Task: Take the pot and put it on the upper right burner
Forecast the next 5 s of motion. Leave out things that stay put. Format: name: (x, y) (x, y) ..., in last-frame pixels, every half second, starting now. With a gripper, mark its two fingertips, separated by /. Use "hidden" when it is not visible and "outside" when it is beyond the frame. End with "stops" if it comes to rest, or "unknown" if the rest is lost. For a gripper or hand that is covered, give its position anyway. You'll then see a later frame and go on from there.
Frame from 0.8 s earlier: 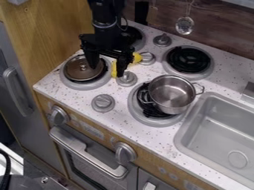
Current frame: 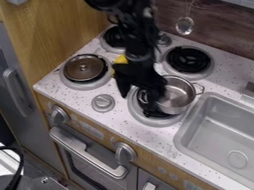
small steel pot: (171, 94) (171, 94) (172, 94) (171, 93) (169, 98) (166, 89) (163, 75) (159, 80) (157, 84) (144, 89) (138, 90)
black robot gripper: (124, 98)/(152, 106) (145, 103)/(171, 114) (162, 108)/(187, 122) (170, 114)/(194, 129) (169, 118)/(194, 133) (171, 101)/(197, 112) (167, 86)/(194, 96) (161, 90)/(186, 102) (157, 97)/(182, 108) (151, 96)/(174, 104) (149, 93)/(167, 100)

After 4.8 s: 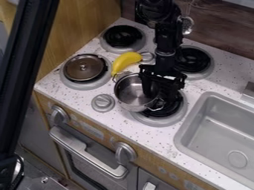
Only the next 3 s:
small steel pot: (137, 92) (139, 86) (140, 80) (170, 71) (187, 62) (192, 58) (195, 67)
black robot gripper: (147, 96)/(169, 102) (151, 90)/(165, 96) (154, 84)/(162, 89) (182, 79)/(188, 85) (199, 72)/(204, 77) (203, 69)/(209, 75) (197, 70)/(214, 80)

